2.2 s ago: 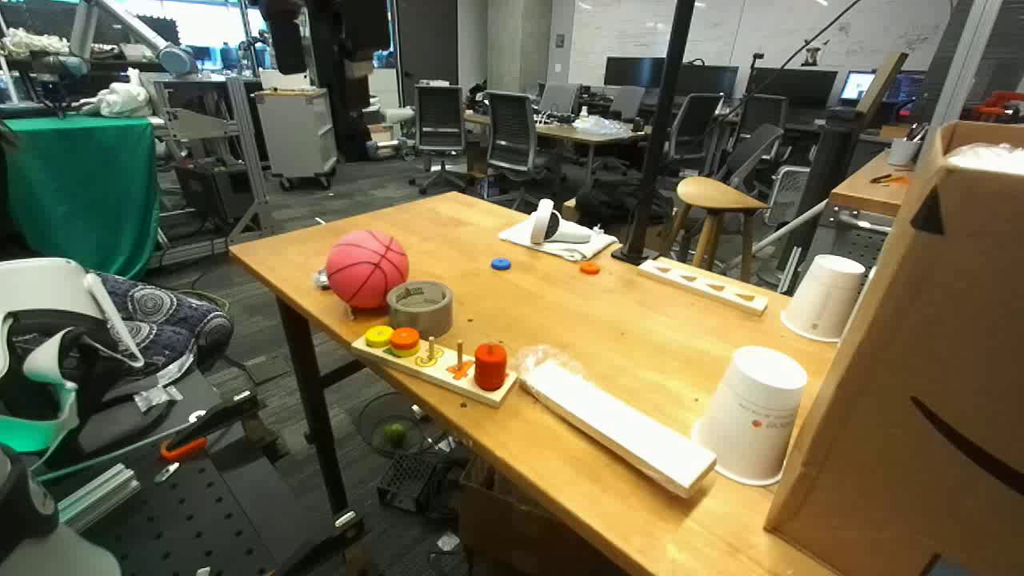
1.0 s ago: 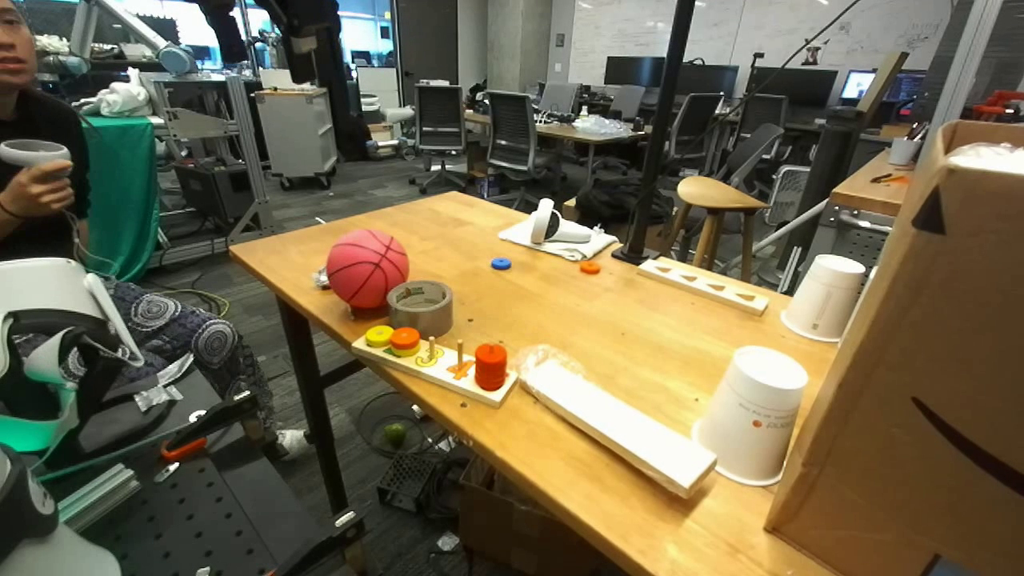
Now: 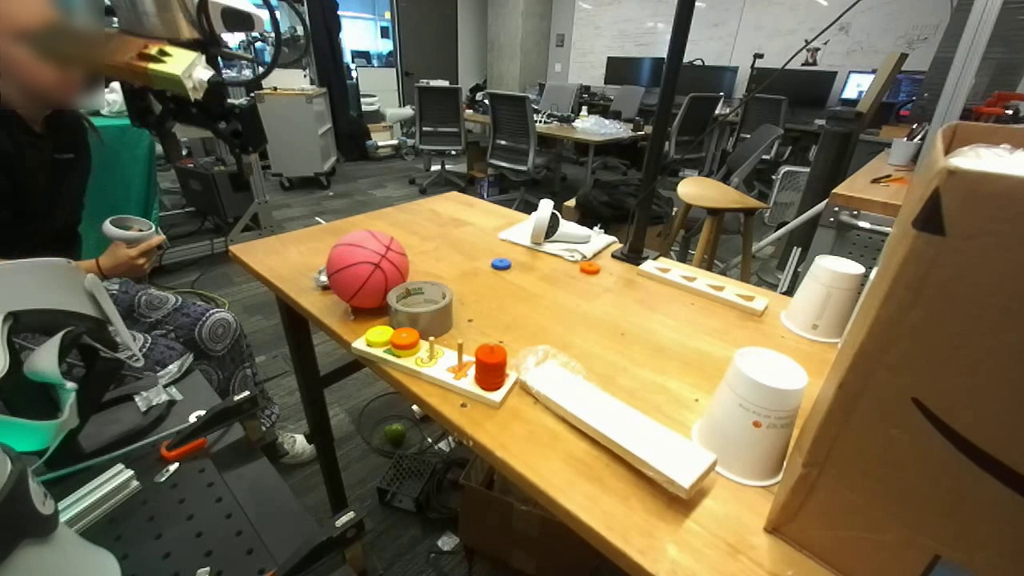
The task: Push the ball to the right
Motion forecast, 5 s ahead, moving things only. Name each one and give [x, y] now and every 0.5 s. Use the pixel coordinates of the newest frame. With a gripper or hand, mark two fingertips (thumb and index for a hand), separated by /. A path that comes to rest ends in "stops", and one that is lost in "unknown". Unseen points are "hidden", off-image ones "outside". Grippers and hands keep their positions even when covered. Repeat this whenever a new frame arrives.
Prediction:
pink mini basketball: [366, 269] [366, 269] [374, 269] [430, 272] [458, 269] [462, 269] [465, 270] [470, 272] [474, 275] [543, 286] [583, 304]
gray duct tape roll: [419, 309] [419, 309] [425, 311] [467, 325] [467, 325] [467, 325] [468, 326] [469, 327] [470, 328] [479, 332] [480, 333]
hand on the left: [134, 234]/[165, 238] [150, 253]/[179, 262] [141, 258]/[173, 268] [75, 163]/[113, 165] [50, 211]/[84, 217] [82, 244]/[115, 252] [102, 267]/[137, 275] [116, 287]/[152, 295] [131, 308]/[167, 316] [48, 242]/[80, 248] outside
gripper: [246, 174]/[180, 160] [261, 223]/[197, 212] [300, 240]/[242, 224] [434, 212]/[378, 208] [473, 130]/[411, 136] [357, 187]/[294, 174] [329, 216]/[268, 199] [337, 247]/[280, 232] [405, 255]/[353, 246] [565, 222]/[507, 233] [575, 171]/[509, 190]

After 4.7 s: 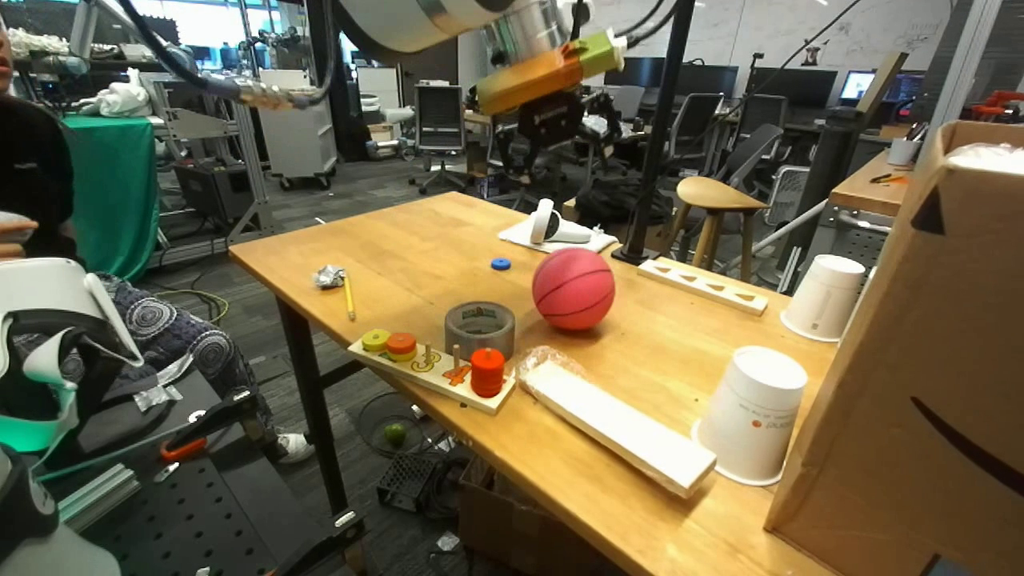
pink mini basketball: [573, 290] [588, 311] [569, 308] [549, 296] [544, 292] [553, 299] [557, 304] [620, 306] [679, 315] [719, 348] [706, 357]
hand on the left: [6, 219]/[37, 226] outside outside [91, 272]/[126, 280] [119, 278]/[153, 285] [156, 297]/[191, 306] [125, 339]/[157, 350] [50, 183]/[86, 188] outside outside outside
hand on the right: outside outside outside outside outside outside outside outside [136, 280]/[158, 283] [117, 280]/[146, 280] [112, 285]/[146, 283]
gripper: [604, 174]/[542, 195] [533, 207]/[467, 217] [482, 267]/[415, 265] [459, 290]/[385, 289] [421, 266]/[352, 267] [410, 254]/[347, 255] [456, 285]/[396, 283] [589, 230]/[525, 244] [605, 112]/[539, 140] [504, 210]/[438, 216] [470, 231]/[404, 234]

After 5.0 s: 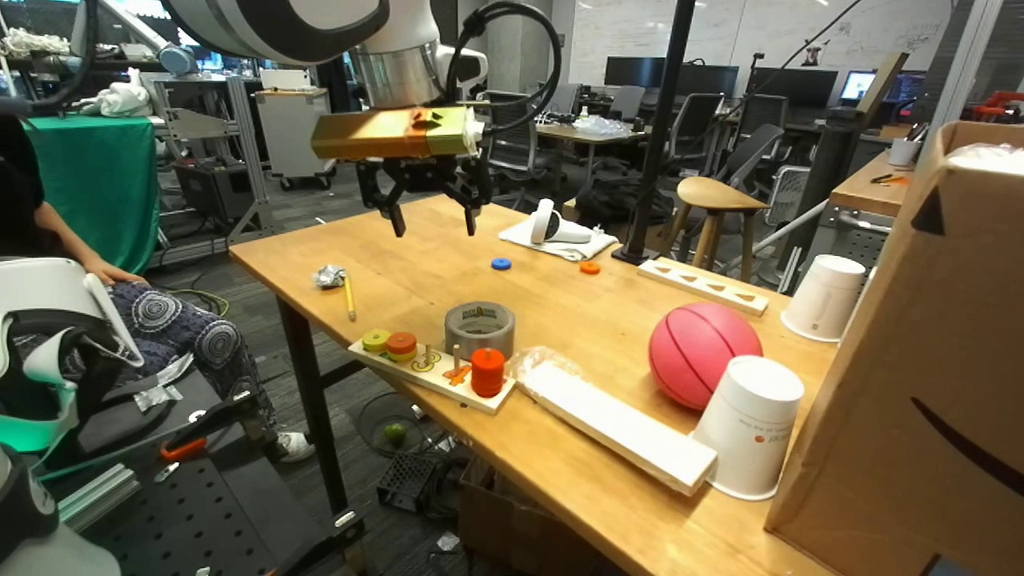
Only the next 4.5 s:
pink mini basketball: [706, 357] [698, 357] [698, 357] [698, 357] [703, 356] [713, 356] [718, 359] [731, 361] [748, 364] [748, 366]
hand on the right: [112, 285]/[146, 283] [120, 291]/[154, 285] [127, 292]/[161, 287] [131, 293]/[166, 288] [131, 295]/[164, 289] [130, 297]/[164, 290] [130, 298]/[165, 292] [130, 300]/[167, 294] [131, 302]/[169, 297] [129, 305]/[174, 300]
gripper: [470, 231]/[404, 234] [475, 260]/[409, 262] [548, 296]/[479, 305] [623, 333]/[548, 341] [638, 351]/[561, 357] [672, 312]/[597, 325] [717, 297]/[642, 319] [749, 300]/[678, 337] [778, 209]/[727, 268] [770, 232]/[712, 289]

